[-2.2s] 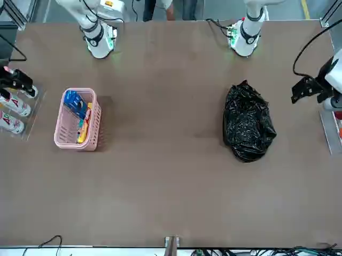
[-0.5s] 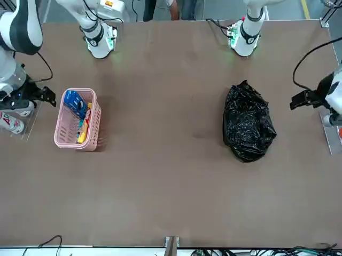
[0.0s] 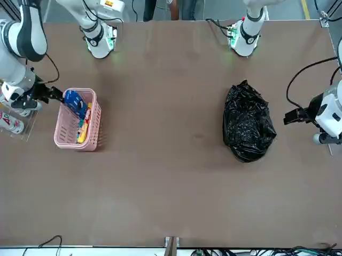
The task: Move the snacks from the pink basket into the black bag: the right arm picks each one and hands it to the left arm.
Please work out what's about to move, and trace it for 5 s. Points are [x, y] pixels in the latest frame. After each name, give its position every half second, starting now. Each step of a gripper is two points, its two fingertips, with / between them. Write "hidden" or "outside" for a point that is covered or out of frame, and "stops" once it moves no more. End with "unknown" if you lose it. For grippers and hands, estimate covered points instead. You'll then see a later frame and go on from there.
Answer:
left gripper: [65, 99]/[62, 102] [69, 98]/[66, 102] [75, 100]/[71, 105] [77, 100]/[72, 105] [79, 99]/[74, 105] [81, 99]/[75, 105] [82, 99]/[76, 105] [81, 99]/[75, 104] [79, 99]/[74, 103] [78, 97]/[73, 102] [77, 95]/[72, 100]
right gripper: [284, 124]/[284, 119] [286, 125]/[285, 119] [290, 125]/[289, 119] [289, 126]/[288, 120] [288, 126]/[287, 120] [287, 124]/[286, 118] [292, 122]/[291, 117] [297, 119]/[296, 113] [298, 116]/[297, 110] [296, 121]/[295, 115] [293, 129]/[292, 124]

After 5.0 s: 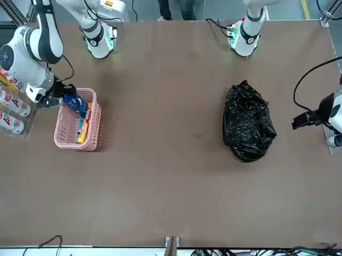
blue cookie box: [75, 103] [64, 101] [59, 100] [73, 96] [97, 97] [122, 100] [147, 100] [170, 98] [189, 94] [204, 90] [209, 89]
left gripper: [77, 95]/[72, 100] [65, 91]/[60, 96] [60, 86]/[55, 92] [71, 81]/[66, 88] [92, 83]/[88, 90] [114, 87]/[111, 94] [139, 88]/[135, 95] [161, 86]/[158, 92] [181, 81]/[177, 87] [198, 75]/[193, 81] [204, 73]/[200, 79]
right gripper: [293, 129]/[292, 124] [290, 133]/[288, 127] [290, 138]/[289, 133] [290, 140]/[289, 135] [289, 140]/[287, 135] [271, 136]/[269, 129] [242, 121]/[243, 112] [229, 114]/[232, 99] [225, 115]/[230, 93] [221, 114]/[227, 88] [210, 109]/[218, 86]

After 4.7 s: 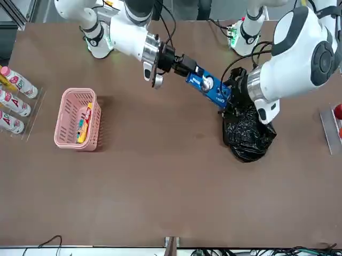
blue cookie box: [209, 88] [209, 90] [209, 92] [212, 92] [226, 100] [235, 108] [245, 115] [246, 121] [247, 132] stops
left gripper: [203, 73]/[199, 78] [205, 74]/[201, 79] [204, 74]/[199, 80] [207, 71]/[198, 80] [207, 70]/[198, 79] [194, 83]/[182, 94] [181, 97]/[167, 109] [152, 104]/[136, 118] [122, 100]/[105, 109] [103, 97]/[87, 102] [96, 102]/[82, 106]
right gripper: [219, 113]/[227, 86] [204, 107]/[213, 85] [204, 103]/[211, 88] [207, 103]/[213, 89] [221, 111]/[227, 97] [231, 117]/[237, 103] [242, 123]/[246, 109] [244, 129]/[248, 115] [245, 139]/[248, 125] [246, 145]/[250, 118] [264, 134]/[265, 115]

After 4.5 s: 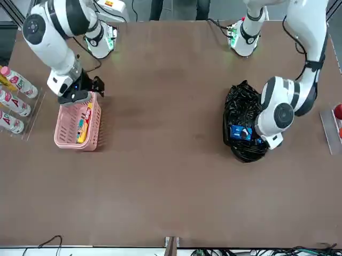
left gripper: [103, 97]/[87, 102] [96, 102]/[82, 106] [88, 108]/[76, 110] [84, 111]/[74, 113] [87, 112]/[79, 116] [89, 114]/[83, 119] [91, 115]/[84, 121] stops
right gripper: [246, 145]/[250, 118] [264, 134]/[265, 115] [281, 123]/[280, 112] [291, 113]/[289, 108] [290, 107]/[288, 102] [289, 101]/[287, 95] [289, 101]/[288, 95] [290, 101]/[288, 95] [290, 101]/[288, 95] [292, 101]/[290, 95] [295, 99]/[294, 94]

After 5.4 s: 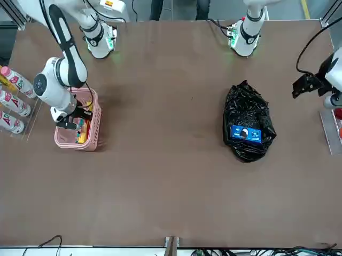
yellow wafer box: [85, 123] [85, 123] [83, 123] [80, 122] [80, 119] [80, 117] [77, 115] [72, 114] [70, 116] [88, 124] [127, 112]
left gripper: [92, 116]/[86, 119] [91, 116]/[85, 120] [89, 116]/[84, 120] [83, 113]/[81, 118] [83, 111]/[81, 116] [82, 109]/[81, 114] [79, 106]/[77, 111] [73, 105]/[71, 109] [71, 105]/[68, 110] [87, 108]/[82, 112] [124, 99]/[119, 103]
right gripper: [294, 98]/[292, 92] [283, 96]/[282, 90] [284, 96]/[283, 90] [283, 96]/[282, 90] [285, 96]/[283, 90] [286, 96]/[285, 91] [288, 97]/[286, 91] [289, 97]/[287, 91] [288, 97]/[286, 91] [287, 98]/[285, 92] [280, 98]/[278, 92]

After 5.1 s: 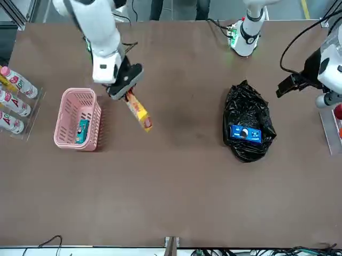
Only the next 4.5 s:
yellow wafer box: [136, 108] [164, 94] [182, 85] [199, 79] [204, 77] [206, 74] [207, 73] [207, 73] [208, 75] [221, 83]
left gripper: [132, 97]/[127, 101] [161, 84]/[157, 90] [178, 77]/[175, 83] [195, 72]/[192, 79] [199, 70]/[197, 77] [202, 68]/[200, 75] [203, 66]/[201, 73] [203, 66]/[201, 73] [203, 66]/[201, 73] [207, 58]/[198, 73]
right gripper: [278, 98]/[276, 92] [262, 102]/[260, 97] [243, 100]/[242, 91] [224, 99]/[227, 86] [217, 97]/[223, 82] [215, 93]/[221, 78] [215, 88]/[221, 76] [217, 84]/[221, 74] [219, 85]/[223, 75] [232, 94]/[236, 83]

